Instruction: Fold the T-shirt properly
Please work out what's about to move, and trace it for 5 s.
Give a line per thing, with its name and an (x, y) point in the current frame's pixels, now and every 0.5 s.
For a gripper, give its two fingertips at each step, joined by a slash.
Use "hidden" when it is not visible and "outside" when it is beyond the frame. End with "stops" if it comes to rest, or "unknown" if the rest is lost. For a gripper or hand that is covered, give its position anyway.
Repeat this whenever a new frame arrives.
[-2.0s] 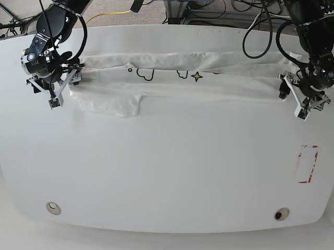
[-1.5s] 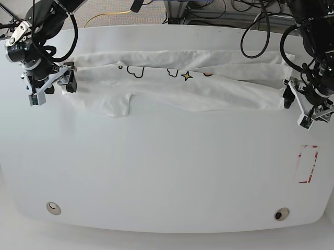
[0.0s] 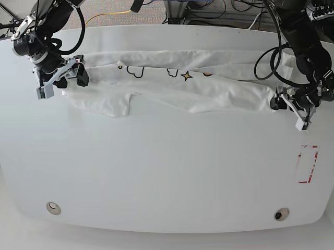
robot's left gripper: (290, 114)/(274, 112) (283, 113)/(281, 113) (287, 117)/(277, 115) (288, 113)/(274, 111) (281, 113)/(267, 111) (271, 111)/(269, 111) (274, 119)/(272, 119) (279, 120)/(277, 119) (289, 113)/(287, 112) (298, 103)/(286, 96) (313, 112)/(298, 105)
robot's right gripper: (83, 85)/(65, 87) (102, 81)/(85, 84) (106, 79)/(89, 81) (106, 79)/(89, 82) (106, 79)/(89, 82) (106, 82)/(89, 84) (101, 82)/(95, 83) (98, 87)/(96, 87) stops

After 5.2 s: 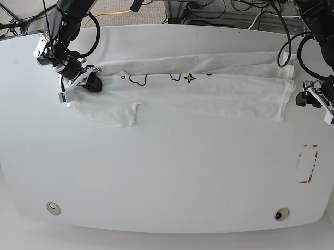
white T-shirt: (181, 87) (181, 88) (181, 88) (181, 88) (182, 88) (182, 89) (178, 86) (175, 84) (174, 82) (170, 81) (169, 81)
robot's left gripper: (313, 113)/(299, 110) (293, 117)/(280, 117) (278, 125)/(267, 125) (272, 122)/(270, 122) (285, 127)/(283, 126) (291, 119)/(289, 119) (295, 93)/(293, 93) (301, 90)/(291, 86) (303, 111)/(289, 103) (272, 89)/(259, 80) (271, 99)/(258, 90)
robot's right gripper: (98, 87)/(96, 87) (98, 90)/(97, 89) (98, 90)/(97, 90) (98, 91)/(97, 91) (98, 91)/(97, 91) (98, 93)/(97, 93) (98, 93)/(97, 93) (99, 93)/(97, 93) (98, 92)/(96, 92) (104, 96)/(84, 98) (90, 118)/(70, 120)

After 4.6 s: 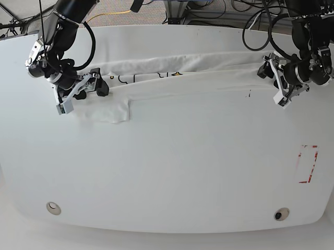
robot's left gripper: (273, 89)/(259, 80) (268, 100)/(255, 91) (264, 101)/(251, 91) (264, 94)/(251, 83) (266, 86)/(254, 77) (266, 86)/(254, 77) (268, 91)/(255, 82) (269, 102)/(256, 93) (282, 108)/(268, 100) (299, 98)/(282, 93) (293, 86)/(278, 84)
robot's right gripper: (104, 97)/(85, 99) (85, 126)/(65, 127) (94, 119)/(75, 120) (87, 120)/(86, 120) (78, 116)/(77, 116) (77, 95)/(71, 96) (67, 103)/(49, 103) (88, 93)/(87, 93) (85, 90)/(85, 90) stops

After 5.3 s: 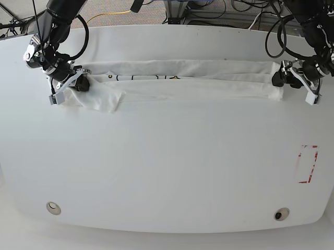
white T-shirt: (170, 81) (170, 82) (170, 82) (169, 83) (163, 85) (151, 85) (147, 85) (145, 84) (144, 84) stops
robot's left gripper: (291, 89)/(276, 87) (283, 91)/(269, 91) (275, 90)/(269, 90) (273, 89)/(271, 89) (242, 101)/(240, 99) (203, 99)/(201, 97) (192, 105)/(187, 98) (170, 110)/(161, 96) (226, 104)/(215, 94) (219, 90)/(209, 83) (219, 90)/(209, 83)
robot's right gripper: (85, 90)/(85, 90) (85, 90)/(85, 90) (85, 90)/(85, 90) (85, 90)/(85, 90) (86, 90)/(85, 90) (86, 90)/(85, 90) (86, 90)/(86, 90) (87, 90)/(86, 90) (84, 89)/(83, 89) (64, 105)/(43, 102) (53, 98)/(41, 90)

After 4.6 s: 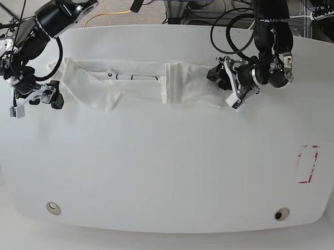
white T-shirt: (141, 83) (142, 84) (142, 84) (141, 85) (137, 92) (141, 96) (148, 99) (154, 101) (158, 99) (164, 96) (168, 96)
robot's left gripper: (219, 90)/(209, 83) (219, 90)/(210, 83) (219, 90)/(209, 83) (220, 93)/(210, 86) (213, 102)/(204, 94) (189, 106)/(180, 100) (183, 107)/(174, 101) (183, 106)/(173, 100) (183, 106)/(173, 100) (202, 108)/(193, 101) (200, 93)/(191, 86)
robot's right gripper: (59, 108)/(38, 104) (52, 95)/(40, 86) (78, 91)/(65, 84) (79, 84)/(77, 84) (69, 94)/(66, 94) (108, 105)/(105, 106) (137, 108)/(134, 110) (144, 115)/(142, 116) (154, 112)/(152, 113) (157, 113)/(155, 113) (167, 115)/(165, 115)

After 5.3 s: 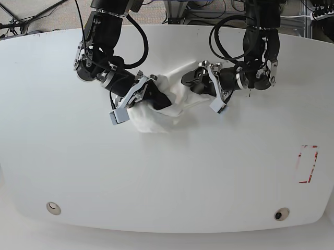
white T-shirt: (166, 97) (167, 97) (168, 96) (170, 96) (172, 97) (173, 97) (173, 97) (174, 97) (170, 104) (181, 101) (195, 97)
robot's left gripper: (193, 93)/(185, 87) (193, 94)/(185, 88) (199, 99)/(190, 92) (261, 120)/(251, 114) (292, 115)/(282, 111) (270, 112)/(259, 105) (213, 103)/(204, 93) (186, 96)/(177, 85) (197, 108)/(190, 98) (214, 136)/(207, 125) (222, 157)/(215, 145)
robot's right gripper: (167, 112)/(165, 113) (190, 101)/(176, 107) (193, 96)/(173, 110) (193, 89)/(174, 105) (220, 78)/(213, 85) (210, 91)/(206, 96) (164, 113)/(160, 117) (146, 128)/(142, 130) (139, 109)/(137, 109) (154, 78)/(152, 80) (171, 78)/(169, 79)

